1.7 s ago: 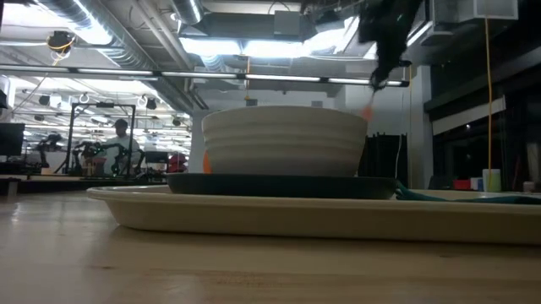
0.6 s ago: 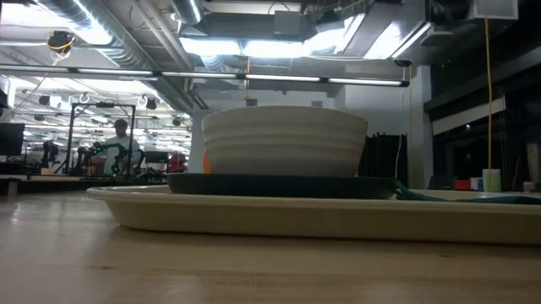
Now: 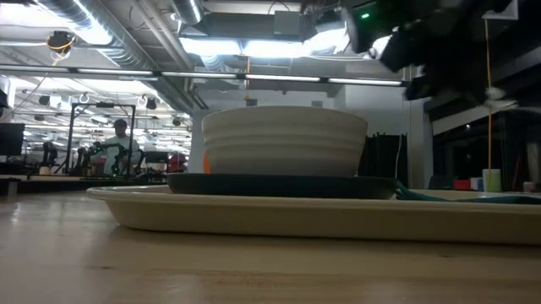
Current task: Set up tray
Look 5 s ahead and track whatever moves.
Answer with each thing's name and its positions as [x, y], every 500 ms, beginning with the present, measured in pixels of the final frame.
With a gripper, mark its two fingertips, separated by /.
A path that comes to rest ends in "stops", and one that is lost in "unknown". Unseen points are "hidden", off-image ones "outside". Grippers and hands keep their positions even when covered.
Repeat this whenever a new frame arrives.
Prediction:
metal spoon with orange handle: [522, 106] [500, 139] [488, 167] [487, 185] [481, 196] [477, 200] [474, 201] [470, 202] [464, 202] [460, 202] [458, 202]
robot's right gripper: [490, 102]/[489, 102] [413, 120]/[413, 121] [429, 149]/[429, 149] [434, 165]/[433, 165] [435, 179]/[435, 180] [438, 190]/[438, 191] [432, 191]/[432, 192] [432, 194]/[431, 195] [432, 198]/[428, 203] [432, 183]/[424, 194] [347, 132]/[344, 138]

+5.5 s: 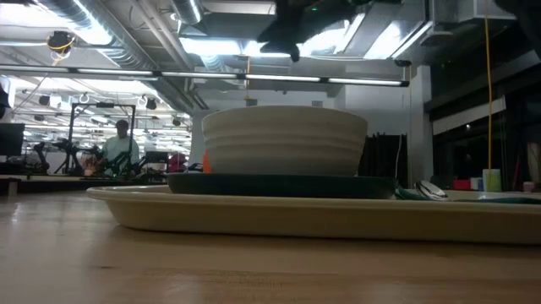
robot's left gripper: outside outside outside outside [194, 50]/[195, 49] [197, 131]/[194, 130] [207, 170]/[200, 170] [205, 190]/[198, 192] [205, 198]/[202, 199] [189, 193]/[188, 193] [208, 124]/[208, 124]
robot's right gripper: [258, 38]/[260, 49] [211, 118]/[218, 124] [212, 165]/[220, 168] [209, 148]/[216, 154] [282, 48]/[288, 53] [304, 38]/[310, 43] [314, 42]/[318, 46] [313, 39]/[316, 44] [317, 35]/[319, 41] [331, 30]/[333, 36] [343, 29]/[343, 35]

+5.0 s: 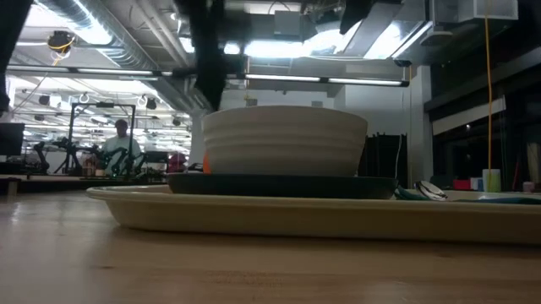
metal fork with orange handle: [205, 114] [258, 15] [234, 10] hidden hidden hidden hidden [292, 7] [286, 5] [280, 11] [274, 23]
robot's left gripper: [215, 116]/[214, 116] [264, 2]/[264, 2] outside outside outside outside outside outside outside outside outside
robot's right gripper: [344, 27]/[344, 33] outside/[343, 8] outside outside outside outside outside outside/[219, 16] outside/[214, 4] outside outside

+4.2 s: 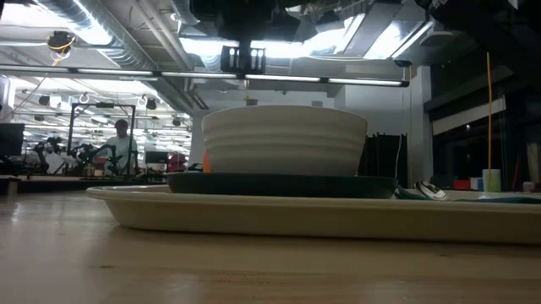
metal fork with orange handle: [283, 4] [278, 16] [272, 28] [299, 44] [410, 89] [472, 127] [462, 152] [452, 178] [443, 187] [440, 184] [458, 171]
teal plastic fork: [469, 199] [469, 199] [469, 199] [469, 199] [469, 199] [466, 200] [458, 200] [450, 201] [443, 201] stops
robot's right gripper: outside outside outside [302, 75]/[302, 75] [367, 53]/[367, 53] [426, 129]/[426, 130] [418, 152]/[418, 152] [417, 168]/[417, 168] [401, 172]/[401, 172] [399, 172]/[398, 172] [409, 156]/[409, 156]

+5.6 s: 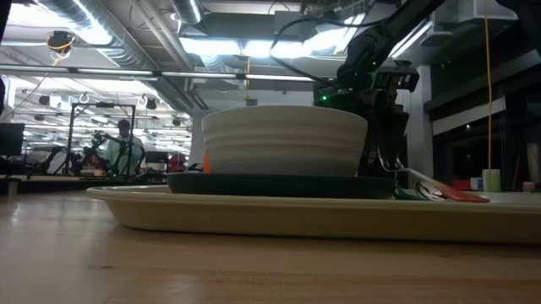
metal fork with orange handle: [432, 182] [438, 149] [443, 179] [435, 186] [434, 194] [434, 195] [436, 198] [434, 193] [435, 195] stops
robot's right gripper: [391, 163]/[391, 164] [402, 145]/[402, 146] [415, 161]/[415, 161] [415, 174]/[415, 174] [413, 186]/[413, 186] [411, 186]/[410, 187] [419, 193]/[419, 193] [413, 187]/[413, 187] [411, 186]/[411, 186] [417, 199]/[417, 199] [415, 198]/[414, 199]

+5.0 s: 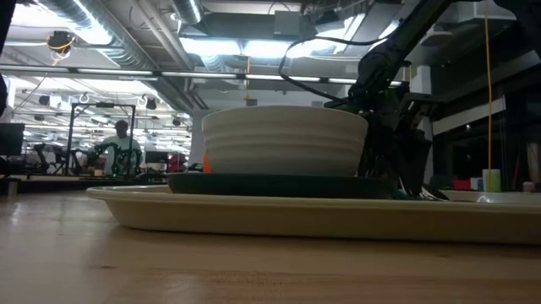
robot's left gripper: outside outside outside outside outside outside outside outside outside [129, 22]/[125, 11] [148, 68]/[145, 59]
robot's right gripper: [415, 198]/[414, 199] [421, 198]/[420, 198] [408, 191]/[408, 192] [405, 193]/[397, 200] [410, 190]/[402, 199] [379, 175]/[372, 183] [321, 54]/[319, 64] outside outside outside/[478, 12] [494, 20]/[487, 31]

